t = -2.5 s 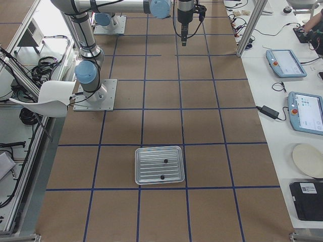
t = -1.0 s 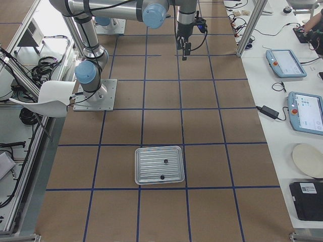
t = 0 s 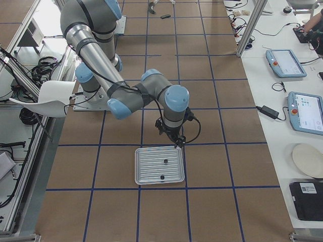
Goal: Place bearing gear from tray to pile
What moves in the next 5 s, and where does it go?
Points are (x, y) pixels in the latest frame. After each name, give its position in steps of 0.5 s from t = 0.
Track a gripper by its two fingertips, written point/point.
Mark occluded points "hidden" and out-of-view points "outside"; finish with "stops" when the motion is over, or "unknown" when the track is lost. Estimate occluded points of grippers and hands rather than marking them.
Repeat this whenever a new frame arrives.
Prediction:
small black bearing gear: (163, 177) (163, 177) (163, 177) hidden hidden hidden hidden hidden (174, 124) (176, 92) (179, 52)
robot's right gripper: (164, 128)/(177, 140) (159, 158)/(173, 167) (158, 169)/(174, 174) (157, 173)/(172, 177) (156, 175)/(170, 178) (158, 177)/(170, 179) (161, 178)/(165, 179) (160, 169)/(165, 171) (164, 132)/(167, 135) (172, 81)/(174, 85) (177, 49)/(178, 52)

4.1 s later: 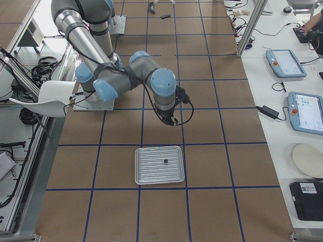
small black bearing gear: (174, 124) (177, 84) (180, 46) (180, 41) hidden hidden hidden hidden (190, 42) stops
robot's left gripper: outside outside outside outside outside outside (179, 5)/(180, 12) (185, 22)/(188, 28) (187, 33)/(192, 39) (187, 37)/(193, 43) (187, 39)/(192, 44)
robot's right gripper: (165, 120)/(169, 124) (173, 72)/(175, 76) (179, 45)/(179, 48) (181, 38)/(181, 40) (179, 37)/(179, 43) (183, 36)/(185, 46) (180, 54)/(186, 65) (170, 90)/(179, 102) (163, 130)/(172, 144) (162, 154)/(171, 168) (162, 156)/(170, 169)

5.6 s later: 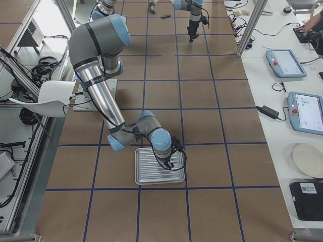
small black bearing gear: (190, 42) (185, 26) (180, 10) (172, 8) (169, 8) hidden hidden hidden hidden hidden hidden
small black bearing gear: hidden hidden (172, 151) (170, 122) (169, 95) (169, 77) (172, 62) (174, 50) (174, 52) stops
robot's left gripper: (189, 42)/(190, 43) (189, 29)/(189, 30) (182, 10)/(182, 11) (170, 8)/(170, 9) (169, 6)/(168, 9) outside/(172, 4) outside/(174, 4) outside/(174, 6) (175, 2)/(175, 8) (175, 5)/(175, 10) (176, 12)/(177, 18)
robot's right gripper: (162, 158)/(169, 168) (165, 161)/(167, 165) (165, 155)/(168, 159) (167, 123)/(169, 127) (167, 91)/(168, 94) (169, 71)/(169, 74) (170, 55)/(170, 58) (173, 49)/(173, 51) (173, 51)/(173, 53) (174, 47)/(174, 53) (179, 38)/(180, 48)

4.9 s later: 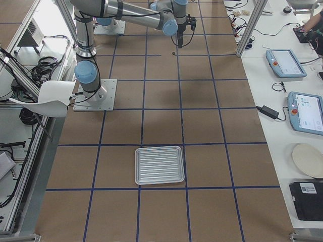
robot's left gripper: (176, 11)/(176, 16) (176, 25)/(176, 31) (175, 39)/(175, 46) (174, 46)/(175, 53) (173, 49)/(173, 56) (174, 51)/(174, 55) (175, 49)/(175, 51) (179, 30)/(179, 32) (175, 7)/(175, 9) (170, 1)/(170, 1) outside
robot's right gripper: (179, 39)/(180, 49) (174, 31)/(175, 41) (170, 31)/(170, 40) (177, 29)/(178, 38) stops

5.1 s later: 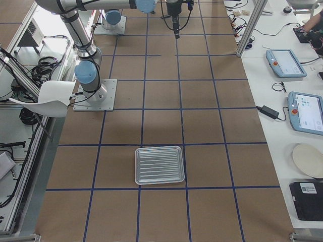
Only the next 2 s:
robot's left gripper: outside outside outside/(176, 1) outside outside

